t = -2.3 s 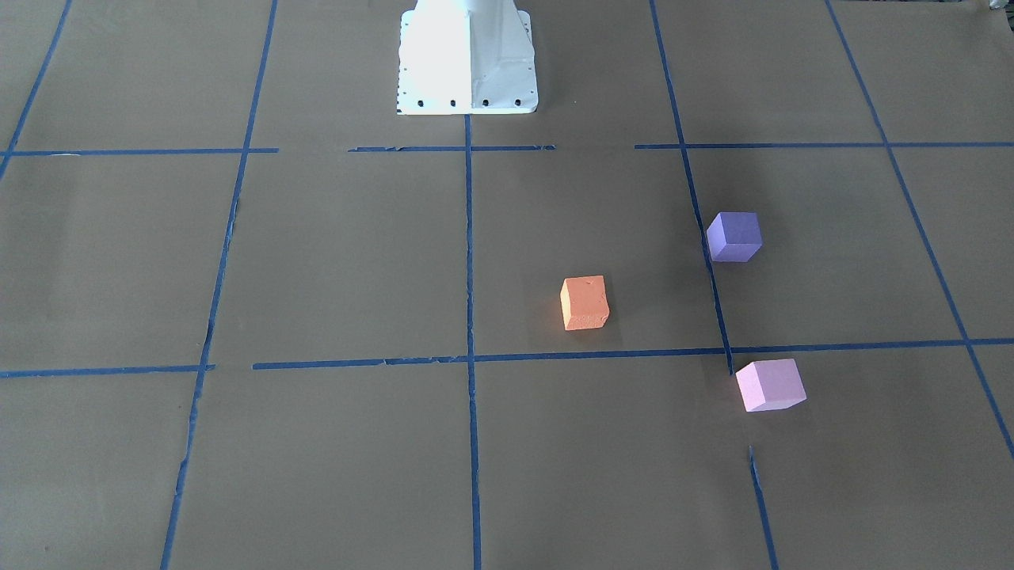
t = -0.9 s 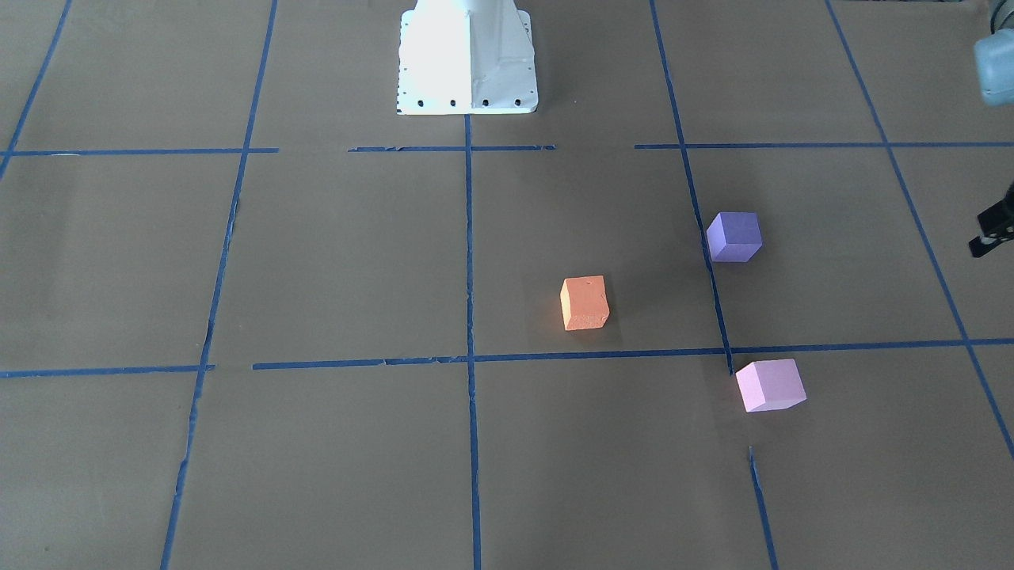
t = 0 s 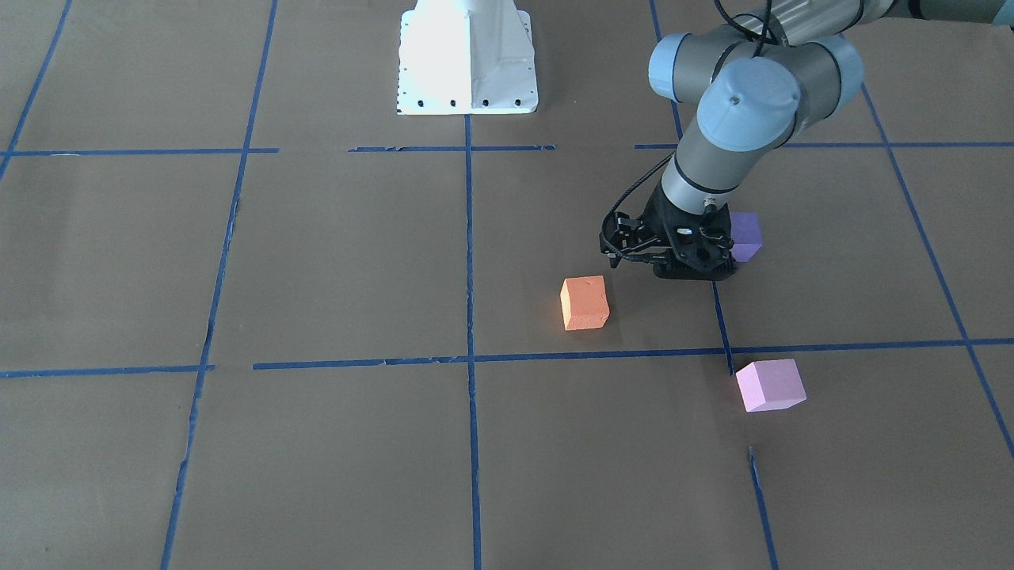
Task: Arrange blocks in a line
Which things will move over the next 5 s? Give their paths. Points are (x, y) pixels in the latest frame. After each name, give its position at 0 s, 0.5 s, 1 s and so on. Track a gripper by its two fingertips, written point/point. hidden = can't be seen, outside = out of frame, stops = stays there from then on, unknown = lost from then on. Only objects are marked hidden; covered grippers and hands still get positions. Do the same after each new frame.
orange block: (585, 302) (585, 302) (585, 302) (585, 302) (585, 302) (595, 302) (619, 300) (647, 300) (685, 301) (723, 302) (749, 299)
black robot gripper: (670, 275)/(665, 239) (637, 291)/(634, 254) (608, 306)/(604, 268) (600, 309)/(597, 274) (592, 312)/(589, 280) (598, 310)/(595, 281) (622, 302)/(619, 275) (650, 296)/(647, 271) (690, 297)/(687, 272) (731, 298)/(726, 273) (760, 298)/(755, 273)

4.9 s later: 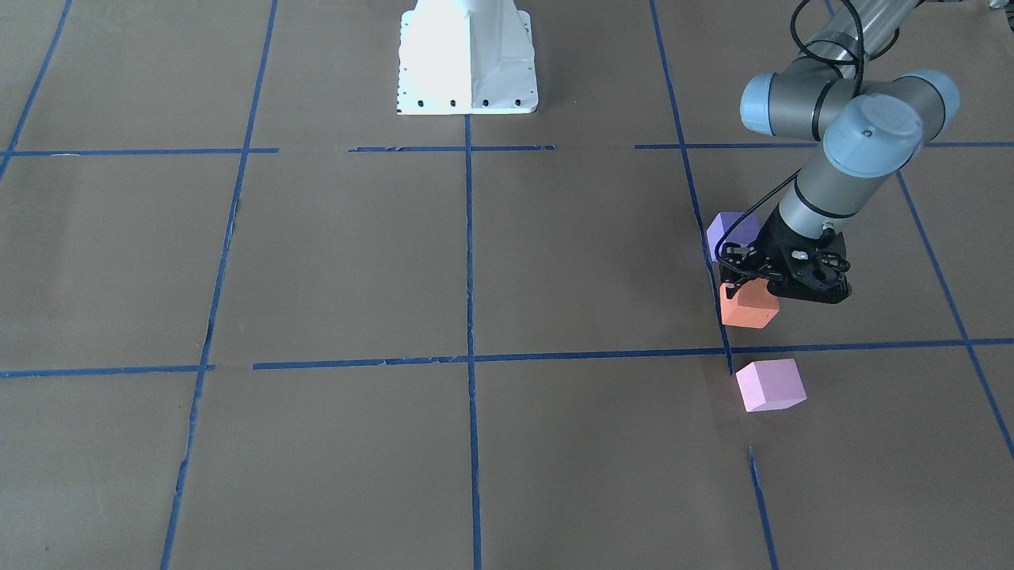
black robot gripper: (759, 299)/(754, 274) (762, 295)/(757, 270) (762, 300)/(757, 274) (781, 304)/(775, 276) (844, 306)/(834, 272) (906, 307)/(893, 268) outside outside outside outside outside

